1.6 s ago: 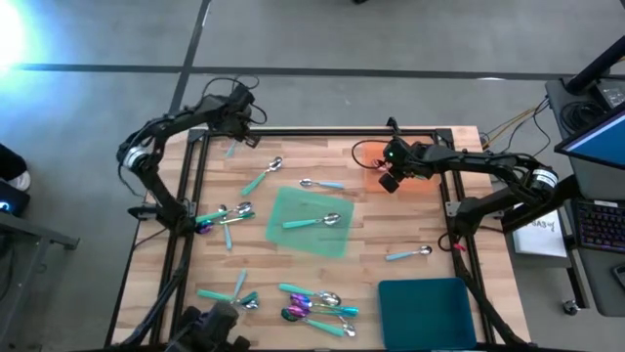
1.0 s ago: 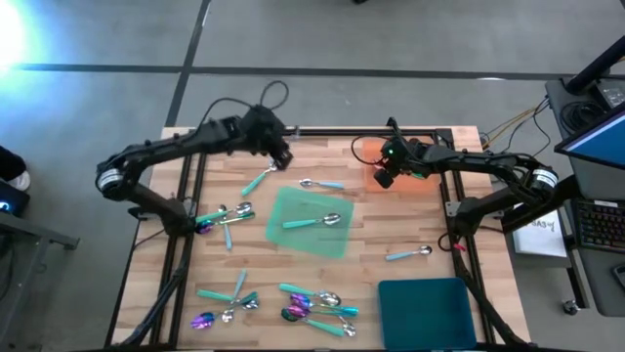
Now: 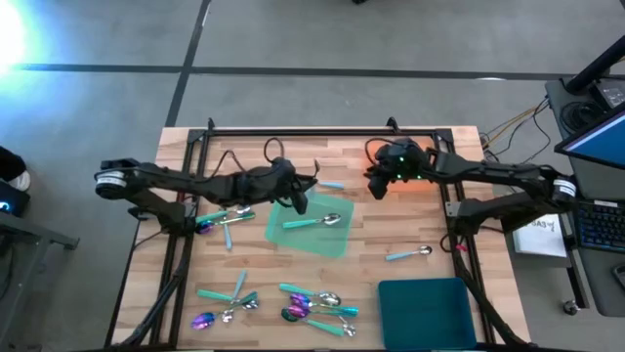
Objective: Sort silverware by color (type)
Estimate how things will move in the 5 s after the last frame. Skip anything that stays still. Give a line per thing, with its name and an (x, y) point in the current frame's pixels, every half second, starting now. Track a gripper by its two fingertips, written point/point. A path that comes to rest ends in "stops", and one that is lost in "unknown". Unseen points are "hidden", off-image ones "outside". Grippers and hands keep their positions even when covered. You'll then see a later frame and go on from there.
small blue-handled spoon: (314, 176) (328, 177) (342, 178) (349, 179) (352, 179) (353, 177) (353, 176) (354, 174) (363, 169) (371, 207) (398, 263)
robot's left gripper: (316, 179)/(317, 179) (327, 180)/(327, 180) (349, 179)/(350, 180) (354, 180)/(354, 180) (356, 181)/(356, 181) (355, 179)/(356, 180) (355, 178)/(356, 179) (355, 178)/(356, 180) (352, 178)/(355, 184) (336, 185)/(339, 191) (319, 187)/(324, 193)
robot's right gripper: (364, 174)/(366, 170) (354, 190)/(355, 187) (352, 191)/(353, 187) (352, 193)/(354, 186) (352, 191)/(353, 187) (350, 189)/(350, 186) (347, 189)/(347, 187) (348, 189)/(348, 187) (355, 182)/(355, 180) (365, 215)/(365, 213) (399, 286)/(399, 284)

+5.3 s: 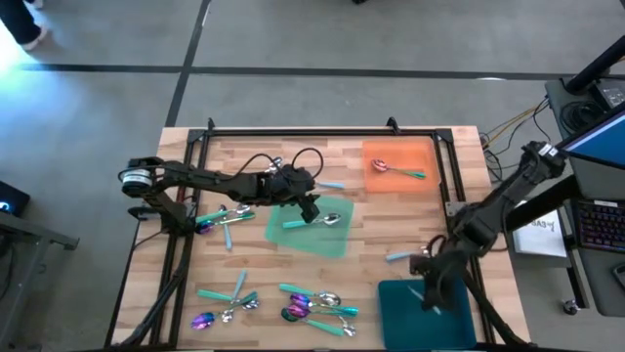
small blue-handled spoon: (423, 298) (419, 319) (416, 332) stops
robot's left gripper: (315, 189)/(319, 195) (293, 196)/(298, 202) (249, 222)/(254, 229) (228, 250)/(233, 257) (238, 293)/(241, 301) (237, 300)/(241, 308) (239, 301)/(242, 308) (241, 303)/(242, 304) (242, 303)/(242, 304) (248, 296)/(248, 296) (250, 289)/(250, 289)
robot's right gripper: (425, 311)/(425, 309) (437, 326)/(437, 321) (442, 328)/(443, 318) (433, 318)/(433, 310) (427, 314)/(426, 305) (425, 312)/(424, 304) (423, 311)/(421, 303) stops

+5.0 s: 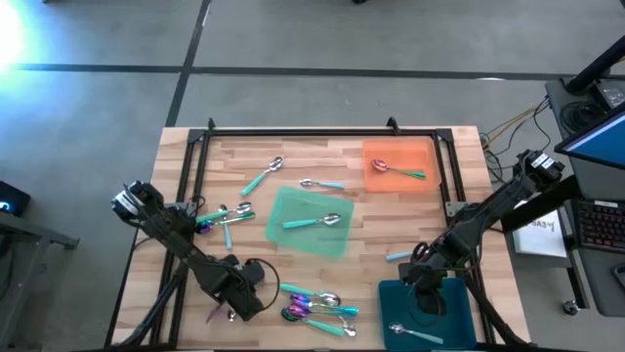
large iridescent spoon: (228, 298) (228, 297) (228, 297) (227, 296) hidden (295, 231) (313, 228) (327, 229) (339, 230) (349, 213) (359, 196)
robot's left gripper: (250, 289)/(250, 289) (251, 287)/(251, 288) (250, 286)/(250, 286) (249, 284)/(249, 284) (276, 261)/(276, 261) (301, 216)/(301, 216) (320, 212)/(320, 212) (343, 216)/(343, 216) (348, 219)/(348, 219) (350, 216)/(350, 216) (348, 214)/(351, 218)
robot's right gripper: (419, 309)/(418, 300) (419, 309)/(418, 300) (419, 308)/(417, 300) (418, 308)/(417, 300) (393, 297)/(393, 289) (347, 253)/(346, 244) (337, 243)/(336, 233) (334, 238)/(333, 228) (333, 237)/(332, 227) (333, 232)/(333, 232) (335, 224)/(335, 224)

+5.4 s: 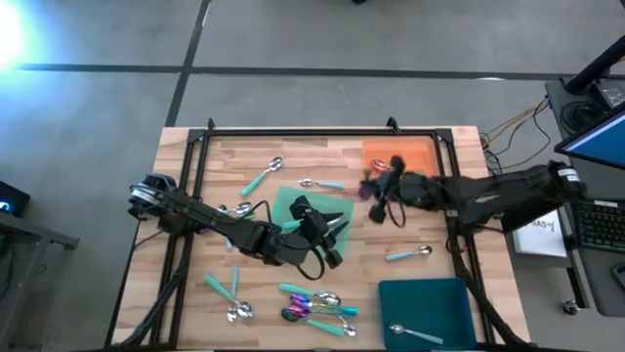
large iridescent spoon: (367, 183) (387, 174) (399, 168) stops
green-handled spoon: (263, 176) (263, 176) (263, 176) (263, 176) (263, 176) (263, 176) (263, 176) (263, 177) (263, 177) (265, 171) (278, 176)
robot's left gripper: (344, 213)/(348, 220) (342, 213)/(347, 219) (329, 204)/(334, 211) (292, 193)/(297, 197) (258, 178)/(261, 181) (244, 175)/(247, 179) (254, 178)/(256, 181) (251, 180)/(255, 184) (251, 188)/(254, 190) (257, 177)/(259, 179) (266, 177)/(268, 179)
robot's right gripper: (360, 183)/(360, 182) (396, 150)/(396, 150) (398, 156)/(398, 155) (402, 161)/(403, 161) (400, 164)/(401, 162) (400, 164)/(401, 163) (398, 167)/(400, 164) (395, 171)/(397, 168) (395, 171)/(397, 169) (394, 172)/(397, 168) (391, 176)/(394, 173)

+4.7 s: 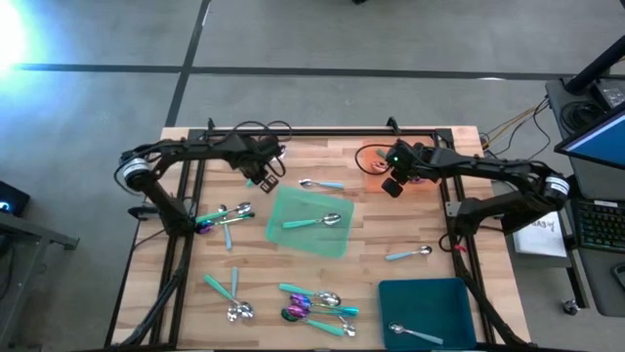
green-handled spoon: (267, 166) (285, 183) (303, 199) (311, 219) (314, 226) stops
translucent orange tray: (400, 165) (400, 165) (400, 165) (399, 173) (397, 179) stops
green-handled spoon: (311, 222) (311, 222) (311, 222) (311, 231) (311, 237) stops
iridescent spoon: (398, 169) (398, 169) (398, 169) (397, 176) (396, 181) stops
robot's left gripper: (257, 175)/(259, 177) (281, 179)/(282, 181) (293, 213)/(295, 215) (293, 215)/(295, 219) (293, 210)/(295, 214) (291, 211)/(293, 216) (291, 211)/(293, 216) (289, 212)/(291, 216) stops
robot's right gripper: (394, 171)/(397, 168) (391, 176)/(393, 173) (391, 176)/(393, 173) (389, 189)/(391, 186) (388, 183)/(389, 180) (394, 218)/(395, 216) (407, 245)/(407, 241) (413, 246)/(412, 239) (412, 256)/(410, 249) stops

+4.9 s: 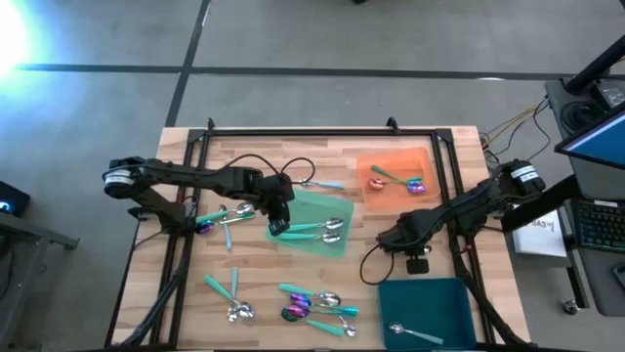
green-handled spoon: (314, 226) (314, 226) (314, 226) (314, 226) (314, 226) (307, 224) (296, 222) (296, 222) (304, 223) (316, 224) (316, 224)
small blue-handled spoon: (408, 250) (403, 254) (408, 287) (427, 302) (429, 305) (425, 310) stops
translucent green tray: (310, 222) (310, 222) (310, 222) (310, 222) (310, 222) (301, 221) (289, 219) (289, 219) (297, 220) (311, 221) (311, 221)
green-handled spoon: (311, 237) (311, 237) (311, 237) (311, 237) (311, 237) (304, 235) (294, 233) (294, 233) (302, 234) (315, 236) (315, 236)
robot's left gripper: (285, 213)/(286, 217) (284, 213)/(286, 217) (283, 211)/(285, 215) (283, 211)/(285, 215) (283, 210)/(284, 214) (258, 209)/(260, 213) (278, 214)/(280, 219) (241, 197)/(245, 201) (256, 216)/(260, 219) (245, 217)/(248, 221) (230, 219)/(233, 223)
robot's right gripper: (412, 252)/(412, 251) (402, 254)/(402, 253) (415, 291)/(415, 291) (437, 311)/(437, 311) (440, 308)/(440, 301) (417, 264)/(417, 259) (408, 249)/(407, 244) (407, 247)/(407, 242) stops

